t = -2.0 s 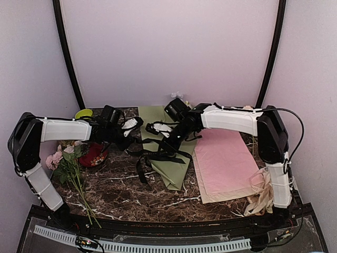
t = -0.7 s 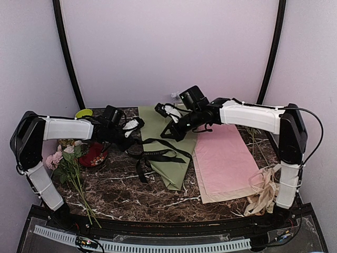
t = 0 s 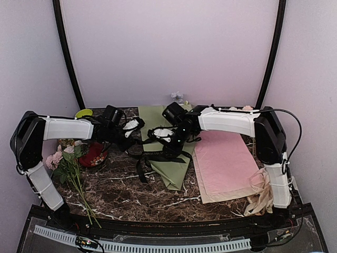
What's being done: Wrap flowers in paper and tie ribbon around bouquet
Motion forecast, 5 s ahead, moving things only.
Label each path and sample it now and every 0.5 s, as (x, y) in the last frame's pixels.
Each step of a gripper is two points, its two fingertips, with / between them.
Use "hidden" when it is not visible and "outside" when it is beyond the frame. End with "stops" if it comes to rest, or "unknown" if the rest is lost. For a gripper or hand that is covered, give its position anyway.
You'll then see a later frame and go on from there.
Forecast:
black printed ribbon: (156, 156) (157, 155) (158, 148) (159, 142) (158, 146) (158, 149) stops
robot's left gripper: (135, 143)/(135, 143) (135, 143)/(135, 143) (135, 145)/(135, 145) (135, 145)/(135, 145) (131, 141)/(134, 147) (153, 127)/(156, 141) (157, 143)/(158, 153) (155, 142)/(155, 143) (156, 137)/(156, 137) (160, 136)/(160, 136) (160, 135)/(160, 136)
robot's right gripper: (165, 157)/(168, 150) (169, 152)/(170, 151) (159, 138)/(159, 138) (165, 115)/(165, 115) (165, 127)/(165, 127) (164, 130)/(164, 130) (163, 131)/(163, 131) (162, 133)/(163, 133) (163, 136)/(163, 136) (162, 150)/(164, 150) (173, 154)/(176, 155)

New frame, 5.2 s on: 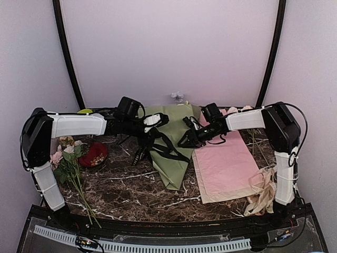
robot's left gripper: (160, 136)/(161, 136) (161, 134)/(161, 134) (162, 133)/(162, 134) (162, 134)/(162, 134) (163, 133)/(163, 133) (163, 134)/(163, 134) (162, 132)/(162, 133) (168, 141)/(168, 142) (168, 142)/(168, 142) (159, 137)/(159, 137) (160, 138)/(160, 138)
robot's right gripper: (178, 145)/(182, 147) (177, 139)/(180, 139) (168, 153)/(172, 152) (167, 149)/(174, 149) (168, 141)/(174, 141) (170, 138)/(170, 138) (166, 146)/(167, 146) (174, 157)/(174, 157) (183, 154)/(184, 154) (206, 160)/(209, 160) (172, 153)/(178, 151)

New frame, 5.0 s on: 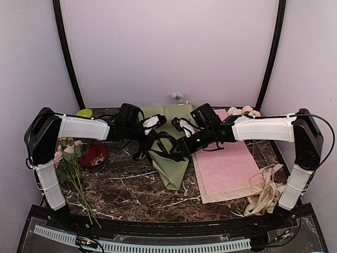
black printed ribbon: (161, 148) (160, 148) (161, 148) (167, 151) (168, 160) (167, 160) (167, 160) (168, 160) (169, 160) (169, 160) (167, 157)
robot's left gripper: (160, 138)/(160, 138) (160, 138)/(160, 139) (160, 139)/(160, 139) (164, 146)/(164, 146) (163, 158)/(163, 163) (156, 144)/(158, 148) (136, 154)/(140, 161) (141, 150)/(144, 158) (146, 151)/(148, 158) (147, 158)/(147, 158) (140, 151)/(140, 151)
robot's right gripper: (171, 153)/(177, 150) (170, 162)/(175, 159) (172, 159)/(173, 159) (195, 142)/(195, 142) (194, 149)/(194, 149) (190, 150)/(190, 150) (191, 152)/(191, 152) (191, 152)/(191, 152) (191, 152)/(191, 152) (191, 153)/(192, 153) (194, 145)/(194, 145)

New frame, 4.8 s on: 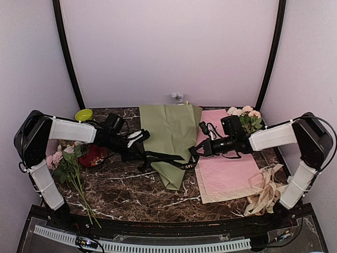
black printed ribbon: (168, 160) (163, 151) (165, 138) (162, 136) (161, 135) stops
robot's left gripper: (144, 157)/(144, 158) (132, 134)/(133, 134) (131, 119)/(131, 119) (122, 116)/(122, 116) (118, 115)/(118, 115) (127, 116)/(127, 116) (135, 120)/(135, 120) (141, 125)/(142, 125) (142, 126)/(142, 126) (142, 123)/(142, 123) (140, 121)/(140, 121)
robot's right gripper: (192, 152)/(192, 152) (196, 130)/(197, 130) (190, 96)/(190, 96) (178, 101)/(178, 102) (181, 97)/(182, 97) (172, 97)/(172, 97) (154, 82)/(154, 82) (154, 70)/(154, 70) (154, 73)/(154, 73) (155, 73)/(155, 73) (159, 76)/(160, 76)

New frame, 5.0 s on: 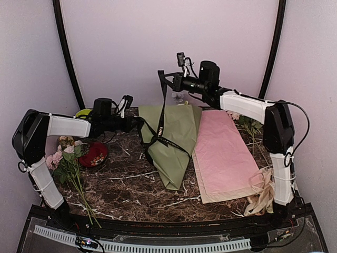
green paper-wrapped bouquet: (170, 140) (178, 126) (176, 128) stops
black printed ribbon: (160, 133) (179, 144) (178, 145) (175, 141) (175, 138) (175, 143) (174, 141) (172, 141) stops
robot's left gripper: (139, 121)/(139, 121) (101, 148)/(101, 148) (95, 145)/(96, 145) (123, 110)/(123, 110) (140, 103)/(141, 103) (140, 107)/(140, 107) (138, 105)/(138, 105) (133, 101)/(133, 101) (132, 100)/(132, 100) stops
robot's right gripper: (163, 78)/(163, 77) (272, 139)/(272, 139) (268, 135)/(268, 135) (225, 104)/(226, 104) (218, 103)/(221, 103) (220, 117)/(228, 117) (155, 129)/(160, 124) (158, 143)/(162, 137) (155, 147)/(157, 140) (155, 150)/(157, 143) (156, 149)/(157, 146)

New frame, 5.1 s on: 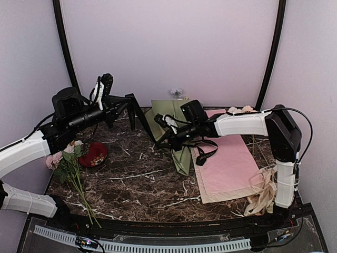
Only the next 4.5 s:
black printed ribbon: (171, 142) (176, 145) (181, 148) (185, 148) (185, 148) (185, 148) (185, 148) (187, 148) (193, 142) (171, 128)
robot's left gripper: (130, 100)/(130, 100) (134, 125)/(141, 130) (149, 141)/(159, 157) (168, 134)/(176, 145) (172, 135)/(176, 141) (176, 140)/(176, 140) (175, 140)/(175, 140) (175, 142)/(175, 142) (174, 143)/(174, 143) (175, 145)/(175, 146)
robot's right gripper: (156, 146)/(157, 146) (163, 143)/(163, 143) (168, 140)/(168, 140) (170, 138)/(170, 138) (170, 138)/(170, 138) (172, 139)/(172, 137) (215, 128)/(223, 128) (214, 146)/(220, 146) (221, 131)/(222, 131) (156, 81)/(156, 81)

